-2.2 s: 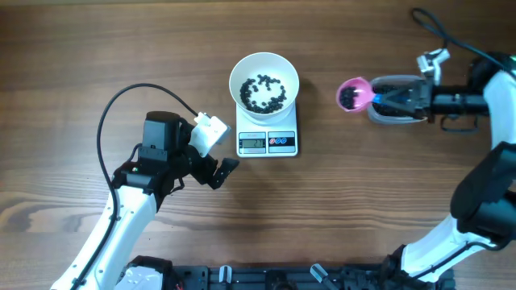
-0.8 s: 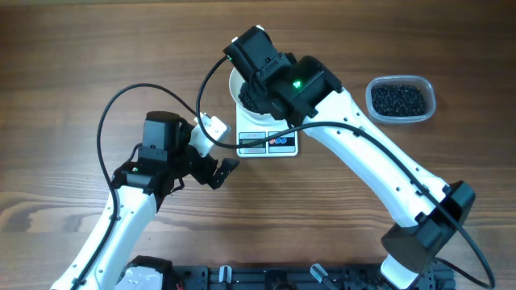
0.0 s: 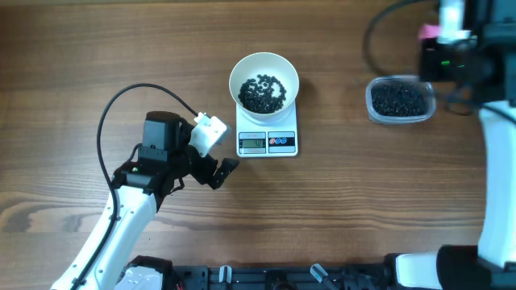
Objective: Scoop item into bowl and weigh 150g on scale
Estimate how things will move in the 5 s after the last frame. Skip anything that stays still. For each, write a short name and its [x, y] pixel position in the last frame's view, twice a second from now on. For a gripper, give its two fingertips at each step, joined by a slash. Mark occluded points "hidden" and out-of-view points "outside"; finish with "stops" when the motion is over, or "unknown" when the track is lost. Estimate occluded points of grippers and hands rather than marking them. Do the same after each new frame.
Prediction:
pink scoop with blue handle: [431, 35] [429, 95] [415, 98] [401, 101] [404, 99] [409, 97] [411, 90] [349, 80] [296, 77] [273, 73] [302, 57]
right gripper: [427, 46]/[427, 53] [422, 83]/[422, 90] [410, 87]/[410, 93] [397, 90]/[398, 97] [409, 93]/[409, 99] [423, 97]/[422, 101] [431, 93]/[430, 99] [370, 80]/[370, 86] [311, 74]/[311, 80] [273, 73]/[276, 79] [298, 62]/[301, 69]

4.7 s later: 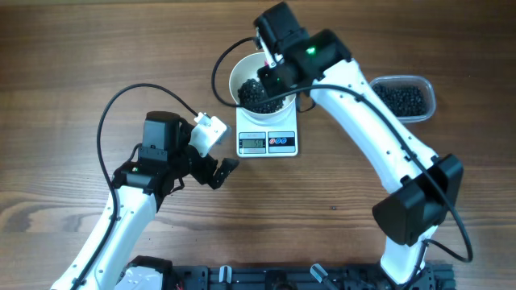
pink scoop with blue handle: [271, 69] [322, 49] [373, 30] [401, 36] [412, 59] [424, 82] [418, 96] [403, 101] [400, 101] stops
right gripper: [264, 72]/[268, 79] [321, 55]/[323, 62] [377, 37]/[378, 45] [404, 40]/[404, 48] [410, 56]/[410, 64] [416, 72]/[417, 80] [409, 83]/[410, 90] [398, 89]/[399, 96] [403, 93]/[404, 99] [402, 92]/[403, 98] [405, 96]/[406, 102]

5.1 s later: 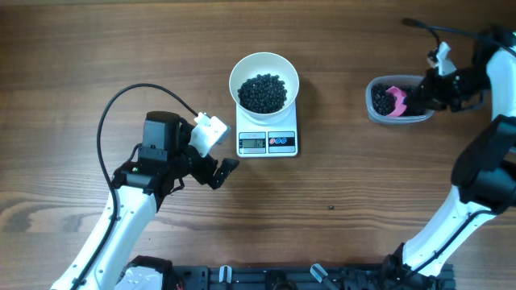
pink scoop with blue handle: [400, 101] [414, 98] [376, 79] [326, 73] [279, 74] hidden hidden [321, 20] [402, 62] [413, 97] [403, 102]
right gripper: [406, 97]/[406, 103] [427, 98]/[427, 104] [392, 80]/[392, 86] [339, 73]/[340, 78] [286, 71]/[287, 77] [275, 68]/[277, 74] [263, 65]/[266, 71] [312, 31]/[313, 39] [403, 57]/[403, 65] [409, 89]/[409, 96] [398, 95]/[398, 101]

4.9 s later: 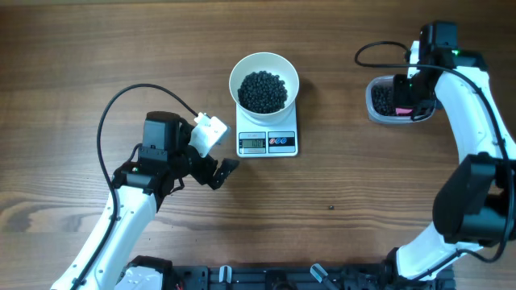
pink scoop with blue handle: [405, 102] [395, 101] [395, 101] [396, 100] [404, 99] [397, 92] [354, 77] [299, 73] [278, 67] [285, 61] [278, 56]
right gripper: [400, 95]/[400, 101] [393, 95]/[393, 101] [395, 97]/[395, 104] [397, 100]/[397, 106] [411, 102]/[410, 107] [408, 97]/[407, 102] [368, 82]/[367, 88] [313, 76]/[312, 81] [286, 68]/[286, 74] [290, 63]/[291, 70] [277, 67]/[279, 75]

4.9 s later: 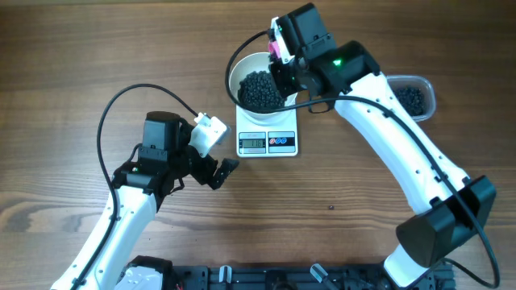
pink scoop with blue handle: [278, 56] hidden hidden hidden [335, 46] [405, 85] [405, 97] [401, 104] [396, 100] [398, 92] [400, 85]
right gripper: [277, 67]/[280, 74] [273, 70]/[276, 77] [269, 73]/[273, 80] [277, 70]/[280, 78] [336, 58]/[337, 66] [405, 80]/[405, 88] [401, 89]/[401, 96] [398, 95]/[399, 102] [400, 95]/[400, 102] [405, 91]/[405, 97] [411, 88]/[409, 93]

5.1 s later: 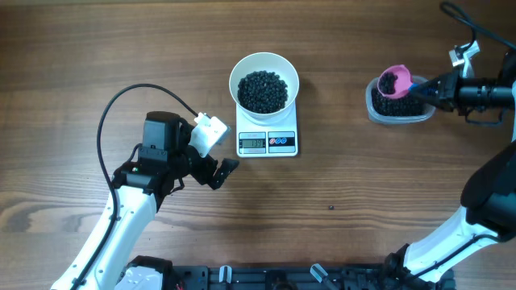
pink scoop with blue handle: [400, 83] [341, 68] [290, 60] [273, 75] hidden hidden hidden hidden hidden hidden [255, 84]
right gripper: [412, 87]/[410, 93] [355, 71]/[354, 77] [303, 60]/[303, 66] [276, 71]/[278, 77] [259, 78]/[262, 85] [260, 77]/[264, 83] [266, 71]/[269, 77] [264, 76]/[267, 82] [262, 80]/[266, 86] [260, 83]/[264, 88] [258, 85]/[262, 90]

